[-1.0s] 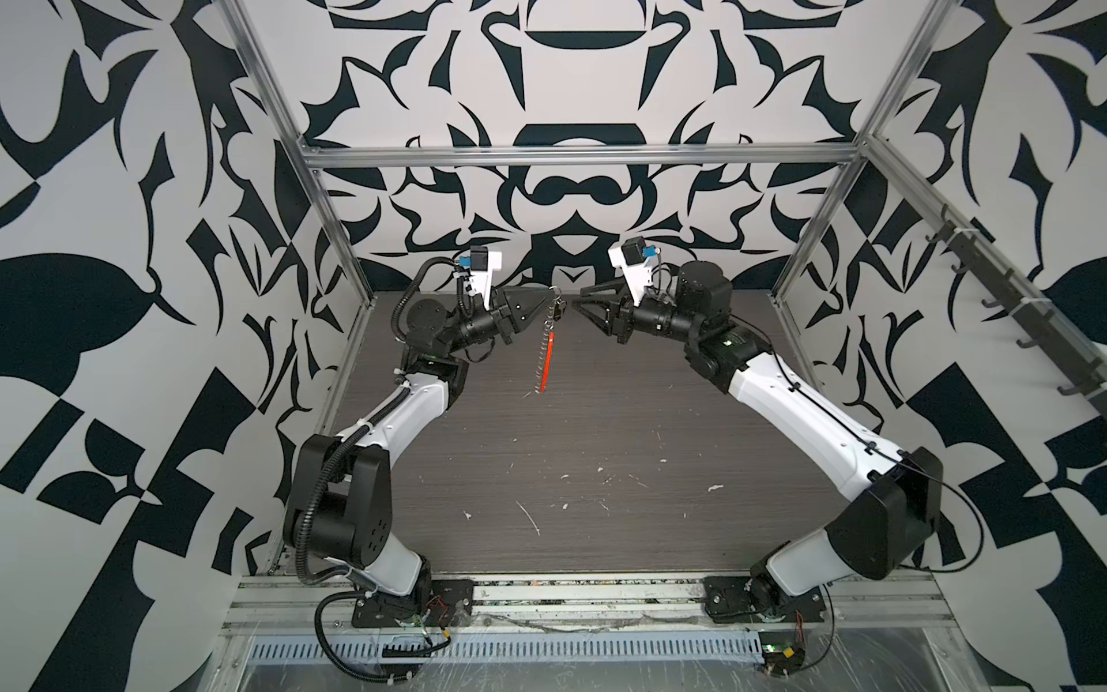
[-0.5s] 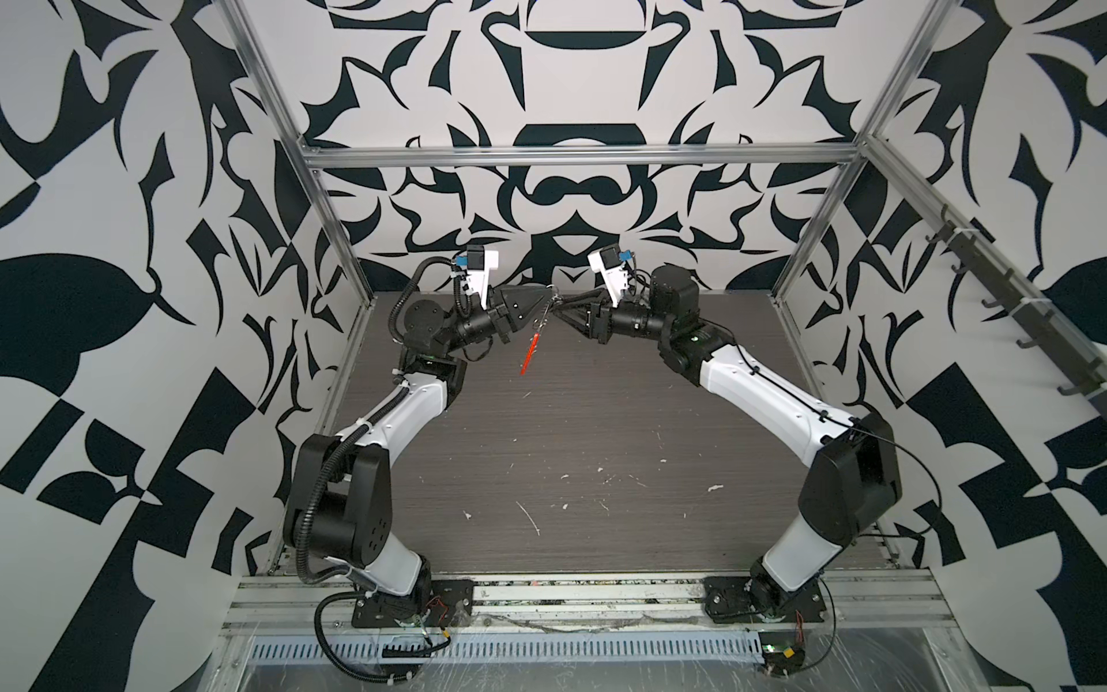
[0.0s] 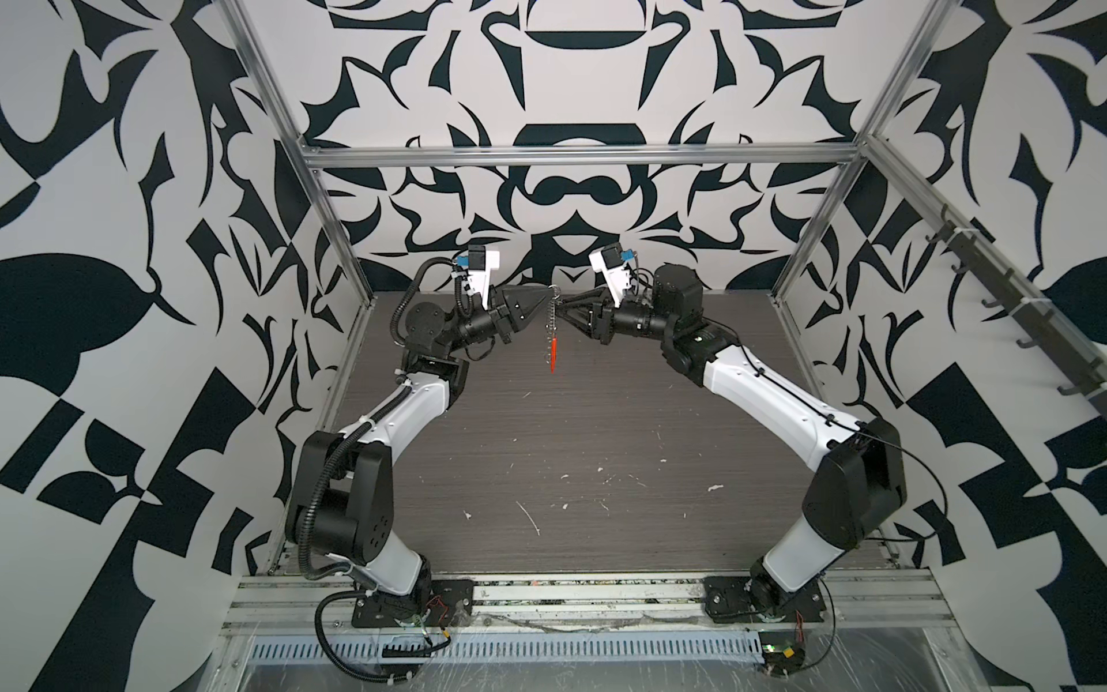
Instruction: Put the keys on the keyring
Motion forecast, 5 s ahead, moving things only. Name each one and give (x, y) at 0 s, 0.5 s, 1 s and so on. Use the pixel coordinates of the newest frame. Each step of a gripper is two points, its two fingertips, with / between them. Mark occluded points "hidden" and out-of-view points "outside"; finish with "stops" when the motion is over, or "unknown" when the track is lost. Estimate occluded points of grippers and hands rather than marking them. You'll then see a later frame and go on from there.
large metal keyring with red grip: (552, 332) (553, 340) (556, 340) (547, 337) (538, 322) (560, 344) (553, 367) (562, 380) (570, 393) (578, 407) (578, 407)
black-headed key: (559, 306) (565, 310) (569, 311) (561, 318) (553, 322) (567, 324) (564, 358) (560, 374) (557, 389) (553, 405) (553, 405)
robot's left gripper: (552, 291)/(552, 291) (553, 292)/(553, 292) (555, 293)/(555, 293) (555, 293)/(555, 293) (557, 295)/(557, 295) (560, 299)/(560, 299) (561, 340)/(561, 340) (595, 365)/(595, 365) (551, 361)/(561, 369) (530, 362)/(548, 373) (505, 375)/(534, 387)
robot's right gripper: (557, 308)/(561, 303) (571, 303)/(572, 303) (568, 310)/(568, 309) (561, 316)/(561, 316) (551, 321)/(551, 321) (562, 333)/(567, 328) (603, 346)/(611, 342) (639, 334)/(650, 332) (636, 338)/(646, 336) (672, 340)/(687, 340) (724, 398)/(751, 401)

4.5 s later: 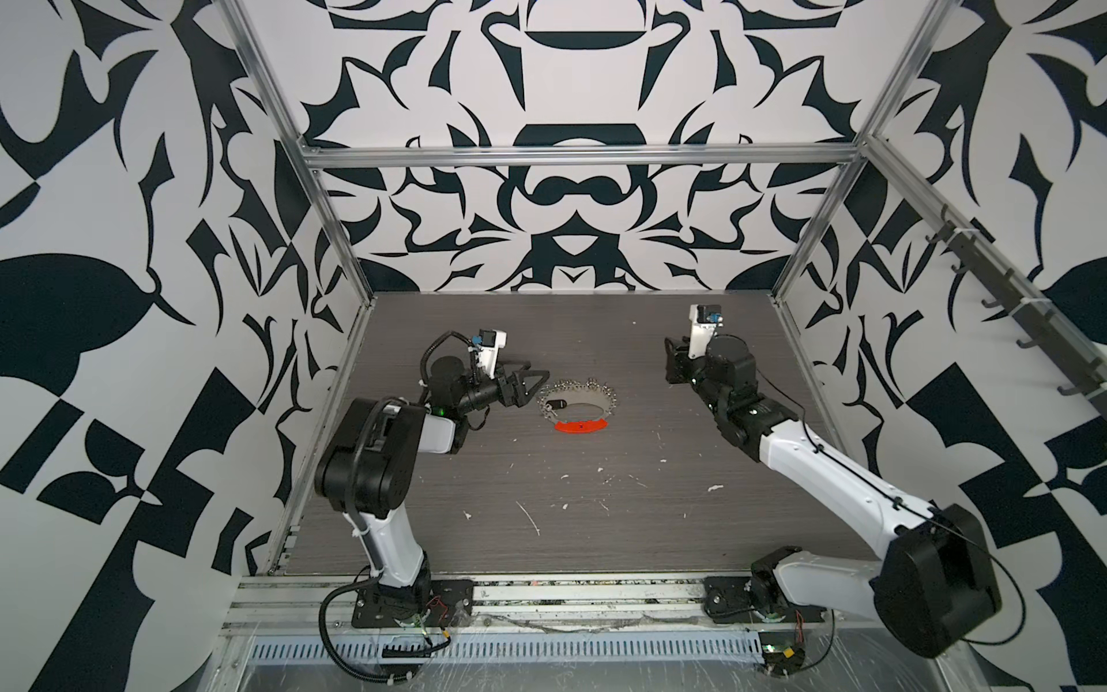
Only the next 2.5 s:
robot's left gripper: (530, 362)/(548, 373) (505, 375)/(534, 387) (470, 381)/(509, 388) (437, 377)/(481, 380) (410, 392)/(455, 391) (395, 390)/(437, 382)
robot's right gripper: (671, 340)/(687, 339) (724, 398)/(751, 401) (714, 399)/(745, 402) (710, 396)/(754, 401) stops

